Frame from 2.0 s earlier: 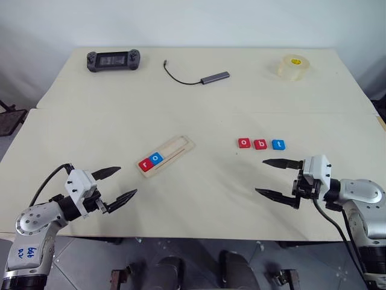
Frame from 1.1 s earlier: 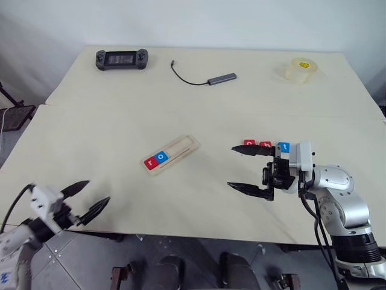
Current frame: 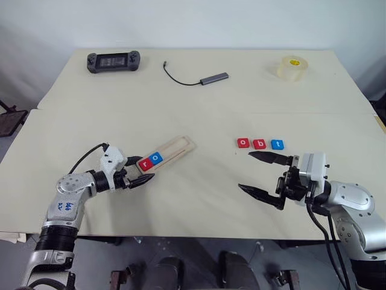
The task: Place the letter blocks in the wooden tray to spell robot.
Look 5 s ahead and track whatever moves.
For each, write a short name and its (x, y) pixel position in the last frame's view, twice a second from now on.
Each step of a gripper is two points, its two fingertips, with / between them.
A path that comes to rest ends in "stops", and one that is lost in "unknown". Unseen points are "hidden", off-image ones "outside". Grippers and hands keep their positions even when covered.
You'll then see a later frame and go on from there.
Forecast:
wooden tray: (165, 156) (202, 174) (209, 181) (207, 181) (207, 181) (207, 181) (204, 182) stops
red letter r block: (145, 164) (177, 175) (184, 179) (183, 178) (182, 178) (182, 178) (180, 179) stops
blue letter o block: (156, 158) (190, 174) (196, 179) (195, 178) (195, 178) (194, 178) (192, 179) stops
red letter b block: (259, 144) (264, 146) (263, 145) (261, 145) (262, 145) (261, 145) (259, 144) (257, 143) (267, 152) (276, 181) (274, 181)
left gripper: (143, 157)/(155, 174) (178, 166)/(181, 190) (180, 168)/(181, 192) (154, 165)/(159, 192) (152, 167)/(161, 193) (152, 167)/(162, 193) (153, 166)/(164, 192) (154, 164)/(165, 190) (159, 161)/(169, 187) (166, 161)/(174, 187) (165, 163)/(173, 191)
right gripper: (248, 153)/(238, 184) (272, 167)/(259, 197) (291, 185)/(273, 212) (315, 189)/(290, 206) (287, 150)/(270, 154) (273, 142)/(257, 145) (263, 141)/(247, 148) (261, 142)/(251, 146) (270, 150)/(261, 155) (276, 177)/(261, 181) (280, 169)/(271, 195)

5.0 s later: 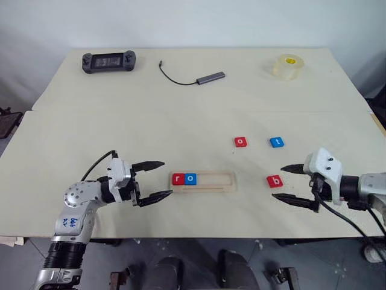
red letter b block: (274, 181) (273, 181) (241, 174) (203, 176) (204, 179) stops
left gripper: (165, 163)/(173, 191) (168, 170)/(174, 201) (161, 170)/(169, 200) (158, 174)/(168, 202) (158, 173)/(168, 202) (158, 171)/(168, 200) (158, 168)/(168, 196) (160, 164)/(169, 192) (161, 161)/(169, 188) (163, 163)/(173, 190) (164, 164)/(173, 191)
right gripper: (280, 169)/(271, 195) (271, 170)/(273, 191) (241, 166)/(243, 181) (204, 170)/(205, 183) (215, 162)/(215, 182) (212, 171)/(213, 179) (224, 173)/(220, 177) (268, 165)/(253, 174) (312, 156)/(286, 172) (274, 140)/(256, 147) (272, 141)/(253, 147)

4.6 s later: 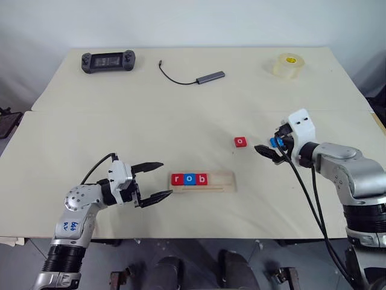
red letter o block: (240, 142) (240, 142) (240, 141) (239, 141) (243, 143) (253, 147) (267, 178) (266, 181) (262, 180) (235, 177) (215, 177)
left gripper: (164, 164)/(173, 191) (164, 164)/(173, 191) (164, 164)/(173, 191) (162, 165)/(172, 191) (164, 165)/(174, 192) (169, 163)/(178, 191) (174, 162)/(181, 190) (174, 163)/(181, 192) (174, 166)/(181, 196) (171, 167)/(180, 197) (168, 167)/(177, 197)
right gripper: (273, 140)/(254, 146) (272, 141)/(253, 147) (270, 141)/(252, 148) (258, 141)/(241, 147) (247, 141)/(233, 147) (256, 144)/(246, 148) (272, 170)/(261, 176) (276, 157)/(264, 172) (257, 167)/(258, 187) (228, 168)/(230, 184) (208, 170)/(209, 183)

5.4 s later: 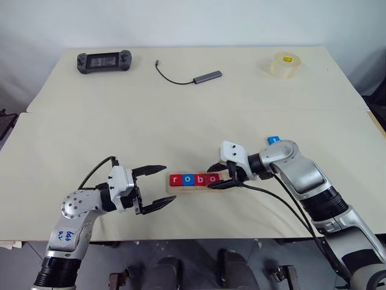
blue letter t block: (274, 141) (276, 141) (274, 141) (280, 143) (274, 141) (275, 143) (276, 144) (279, 149) (263, 172) stops
left gripper: (167, 167)/(176, 196) (167, 166)/(177, 195) (167, 165)/(176, 195) (168, 164)/(177, 193) (165, 159)/(174, 187) (166, 159)/(176, 186) (168, 158)/(178, 186) (171, 157)/(180, 185) (175, 161)/(182, 188) stops
right gripper: (207, 171)/(207, 186) (221, 168)/(221, 184) (217, 178)/(217, 180) (234, 167)/(232, 175) (323, 178)/(297, 192) (308, 166)/(287, 176) (293, 153)/(278, 161) (282, 147)/(272, 152) (269, 169)/(255, 172) (284, 156)/(267, 176) (265, 162)/(261, 175)

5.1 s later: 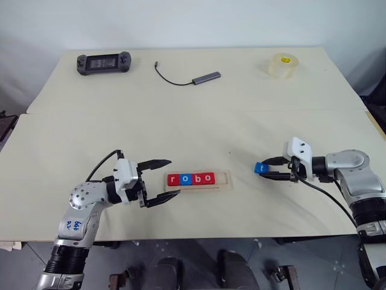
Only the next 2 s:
blue letter t block: (261, 169) (243, 167) (226, 177) (225, 178) (223, 178)
right gripper: (262, 163)/(259, 175) (243, 161)/(242, 174) (228, 169)/(229, 183) (237, 165)/(237, 178) (229, 175)/(229, 177)

